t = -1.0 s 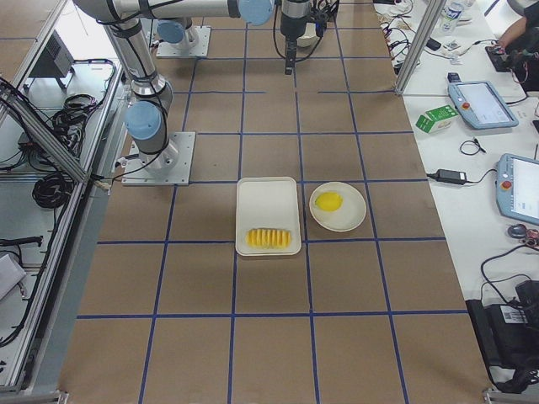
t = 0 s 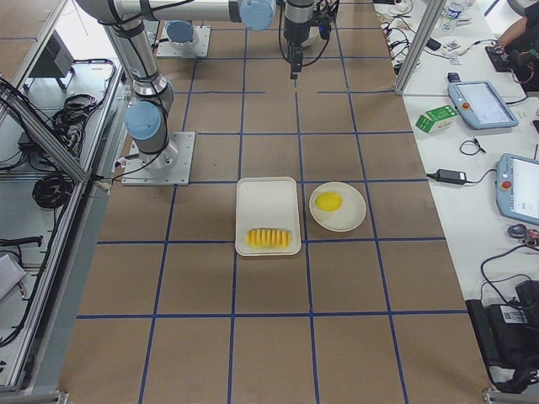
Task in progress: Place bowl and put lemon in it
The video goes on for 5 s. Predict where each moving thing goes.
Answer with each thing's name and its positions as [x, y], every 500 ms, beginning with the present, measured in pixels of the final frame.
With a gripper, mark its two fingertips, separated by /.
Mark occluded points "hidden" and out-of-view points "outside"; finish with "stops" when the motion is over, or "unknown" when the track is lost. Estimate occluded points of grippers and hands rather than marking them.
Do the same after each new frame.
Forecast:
white bowl: [303, 35] [303, 35] [303, 35] [303, 35] [304, 37] [304, 44] [301, 61] [299, 77] [298, 83] stops
yellow lemon: [328, 201] [328, 201] [328, 201] [328, 201] [328, 201] [328, 201] [328, 201] [328, 201] [325, 188] [319, 153] [310, 110]
right gripper: [294, 79]/[294, 72] [308, 117]/[308, 109] [323, 155]/[322, 146] [334, 187]/[333, 177] [334, 200]/[333, 188] [334, 210]/[333, 196] [334, 210]/[332, 197] [334, 210]/[332, 197] [331, 195]/[329, 183] [324, 159]/[323, 148] [315, 116]/[314, 105]
left gripper: [302, 25]/[302, 20] [302, 27]/[302, 22] [302, 30]/[302, 24] [302, 32]/[302, 27] [302, 33]/[302, 29] [301, 39]/[301, 35] [298, 55]/[298, 51] [295, 72]/[295, 67] [296, 76]/[296, 70] [297, 64]/[297, 58] [297, 46]/[297, 40]

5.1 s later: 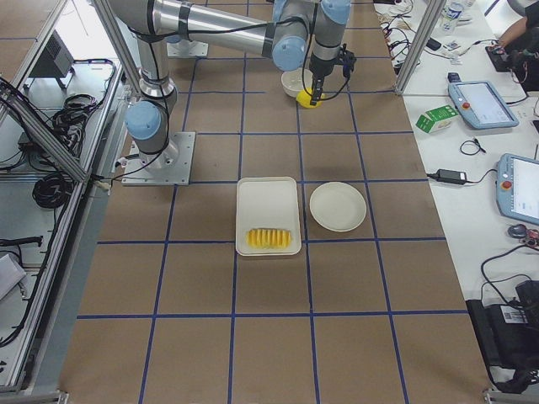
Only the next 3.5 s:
yellow lemon: [308, 99] [303, 87] [297, 76] [296, 73] [298, 79] [299, 83] stops
right gripper: [313, 105]/[312, 94] [307, 93]/[306, 83] [300, 82]/[300, 71] [297, 77]/[297, 67] [299, 80]/[299, 71] [298, 81]/[298, 72] [294, 77]/[294, 69] [289, 73]/[289, 66]
left gripper: [297, 42]/[297, 36] [299, 37]/[299, 32] [300, 33]/[300, 27] [301, 30]/[301, 25] stops

